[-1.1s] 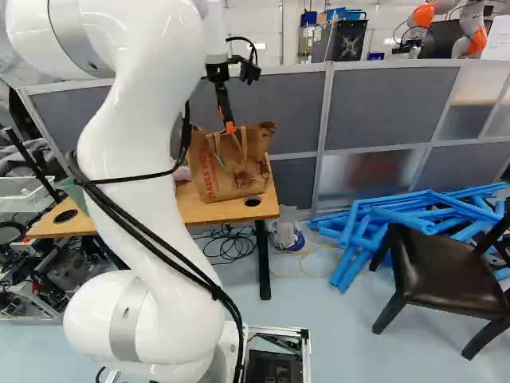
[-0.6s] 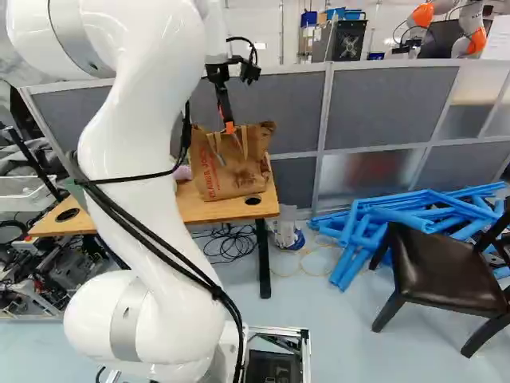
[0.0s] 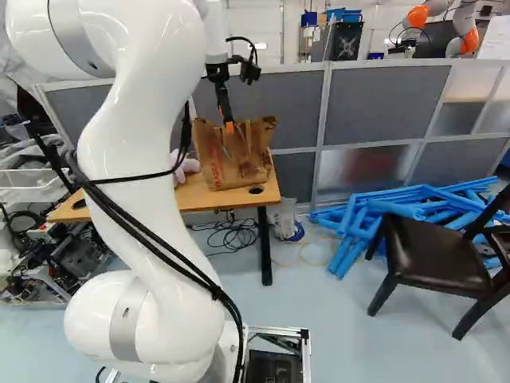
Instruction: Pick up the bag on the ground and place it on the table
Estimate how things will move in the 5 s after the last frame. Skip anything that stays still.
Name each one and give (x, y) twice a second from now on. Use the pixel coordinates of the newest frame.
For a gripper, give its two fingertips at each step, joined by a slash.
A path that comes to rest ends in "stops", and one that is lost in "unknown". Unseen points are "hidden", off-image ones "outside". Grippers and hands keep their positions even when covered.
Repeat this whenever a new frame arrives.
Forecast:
robot's right gripper: (222, 123)/(228, 138) (222, 123)/(228, 138) (222, 123)/(228, 138) (222, 124)/(230, 140) (223, 127)/(233, 144) (224, 132)/(238, 150) (224, 138)/(243, 156) (224, 147)/(248, 163) (222, 158)/(251, 170) (221, 167)/(252, 175) (219, 175)/(252, 179)

